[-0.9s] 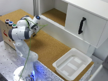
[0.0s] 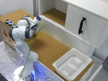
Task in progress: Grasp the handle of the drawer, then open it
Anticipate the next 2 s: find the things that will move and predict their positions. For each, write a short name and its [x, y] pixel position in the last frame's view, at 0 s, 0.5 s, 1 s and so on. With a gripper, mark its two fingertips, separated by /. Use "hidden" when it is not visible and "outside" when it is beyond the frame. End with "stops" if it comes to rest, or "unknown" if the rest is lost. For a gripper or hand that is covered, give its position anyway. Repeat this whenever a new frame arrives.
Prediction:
wooden drawer with black handle: [22, 30] [24, 32] [27, 34] [30, 36] [31, 37]
gripper: [32, 31]/[31, 29] [34, 32]/[33, 31] [38, 35]/[37, 33] [42, 37]/[41, 35] [43, 38]/[42, 36]

